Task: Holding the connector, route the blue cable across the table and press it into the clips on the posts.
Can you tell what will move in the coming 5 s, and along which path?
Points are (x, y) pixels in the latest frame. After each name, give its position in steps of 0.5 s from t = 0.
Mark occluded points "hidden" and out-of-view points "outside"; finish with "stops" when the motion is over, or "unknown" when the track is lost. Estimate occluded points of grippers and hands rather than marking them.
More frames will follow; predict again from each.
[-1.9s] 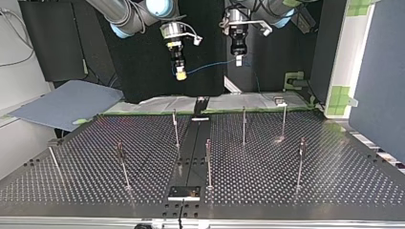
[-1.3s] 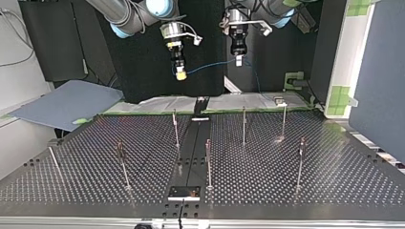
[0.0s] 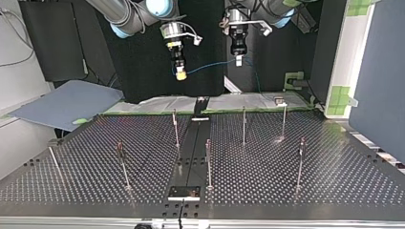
blue cable: (230, 61) (230, 61) (230, 61) (230, 61) (230, 61) (231, 60) (232, 56) (234, 53) (238, 56) (242, 60) (250, 75)
robot's left gripper: (239, 65) (239, 65) (239, 65) (239, 65) (239, 65) (239, 65) (240, 64) (245, 54) (243, 57) (251, 64) (268, 79)
robot's right gripper: (182, 76) (182, 76) (182, 76) (182, 76) (182, 76) (183, 71) (183, 70) (183, 70) (186, 71) (207, 77) (212, 91)

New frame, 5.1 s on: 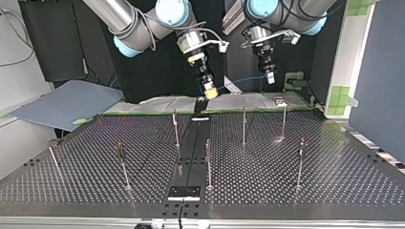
blue cable: (252, 78) (259, 83) (262, 90) (265, 101) (268, 111) (271, 119) (276, 132) (279, 139) (281, 140) (282, 140) (278, 149)
robot's left gripper: (272, 82) (284, 89) (295, 101) (304, 114) (314, 126) (317, 135) (323, 142) (328, 145) (327, 148) (336, 154) (332, 167)
robot's right gripper: (212, 93) (219, 99) (227, 104) (231, 114) (236, 119) (243, 128) (246, 145) (251, 156) (252, 151) (249, 153) (243, 160)

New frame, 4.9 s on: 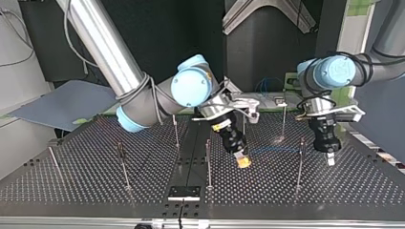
blue cable: (278, 148) (276, 152) (276, 150) (276, 147) (275, 144) (273, 143) (269, 143) (266, 143) (263, 143) (261, 146) (261, 147)
robot's left gripper: (333, 164) (329, 166) (328, 160) (326, 155) (318, 141) (313, 125) (302, 121) (289, 137) (270, 149) (279, 155) (281, 157)
robot's right gripper: (244, 158) (240, 166) (241, 157) (235, 151) (234, 150) (229, 147) (221, 148) (219, 149) (217, 150) (215, 151) (213, 151)

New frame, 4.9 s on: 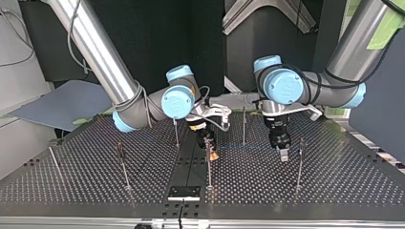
blue cable: (261, 147) (261, 147) (261, 140) (262, 133) (262, 125) (264, 116) (266, 111) (266, 113) (265, 115) (263, 117) (261, 120)
robot's left gripper: (283, 156) (281, 158) (280, 159) (279, 149) (276, 136) (269, 119) (262, 104) (259, 107) (258, 116) (258, 127) (262, 134)
robot's right gripper: (213, 151) (213, 151) (213, 151) (212, 141) (213, 130) (213, 114) (213, 110) (210, 113) (206, 116) (202, 121) (197, 125)

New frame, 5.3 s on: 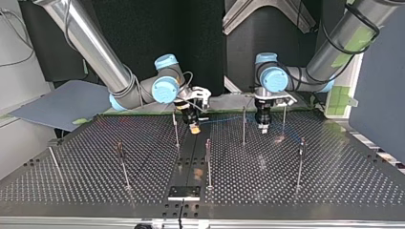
blue cable: (259, 121) (258, 120) (258, 117) (258, 114) (257, 113) (256, 113) (256, 116) (255, 119) (255, 119) stops
robot's left gripper: (263, 131) (262, 125) (250, 112) (247, 104) (235, 103) (230, 111) (226, 121) (226, 132) (224, 130) (225, 128) (225, 127)
robot's right gripper: (196, 126) (196, 126) (196, 126) (195, 126) (195, 127) (191, 128) (191, 128) (191, 128) (189, 129) (188, 129) (185, 134)

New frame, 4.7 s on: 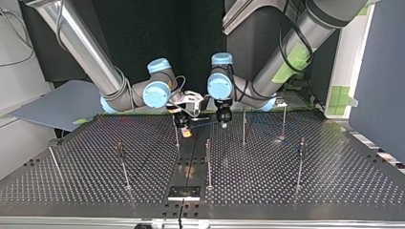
blue cable: (254, 118) (253, 115) (252, 114) (252, 113) (252, 112) (252, 111) (250, 118) (248, 126) (246, 137) (241, 148) (240, 150)
robot's left gripper: (225, 127) (225, 128) (224, 129) (226, 134) (225, 133) (228, 136) (225, 145) (227, 148) (234, 160) (231, 168) (234, 173)
robot's right gripper: (188, 130) (184, 134) (182, 137) (180, 139) (176, 145) (172, 147) (168, 150) (169, 150) (169, 150) (156, 158) (152, 159)

